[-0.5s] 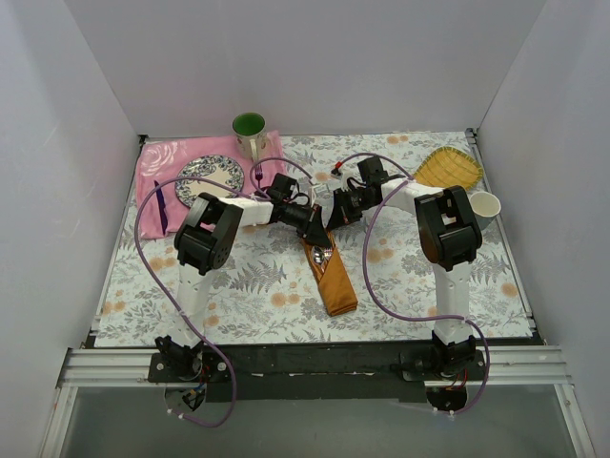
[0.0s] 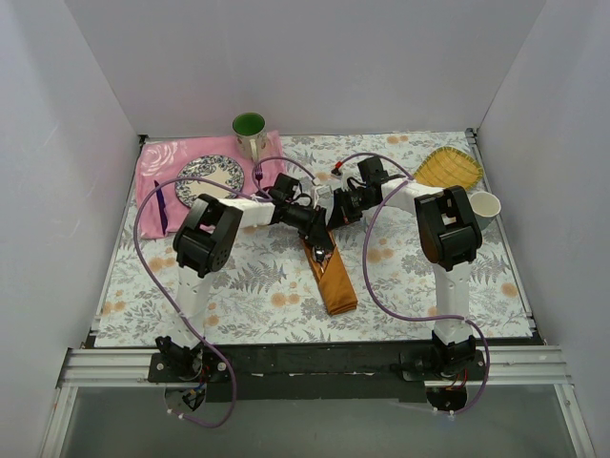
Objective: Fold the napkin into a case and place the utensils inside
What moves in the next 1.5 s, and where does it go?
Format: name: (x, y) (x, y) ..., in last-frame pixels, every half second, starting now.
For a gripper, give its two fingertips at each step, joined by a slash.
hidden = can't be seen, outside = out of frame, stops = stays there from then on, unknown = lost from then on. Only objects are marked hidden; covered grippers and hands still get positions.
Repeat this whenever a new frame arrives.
robot's left gripper: (331, 246)/(334, 248) (325, 222)/(331, 226) (277, 159)/(294, 164) (230, 189)/(256, 186)
robot's right gripper: (328, 228)/(328, 228) (328, 228)/(328, 228) (333, 191)/(349, 185) (402, 204)/(423, 196)

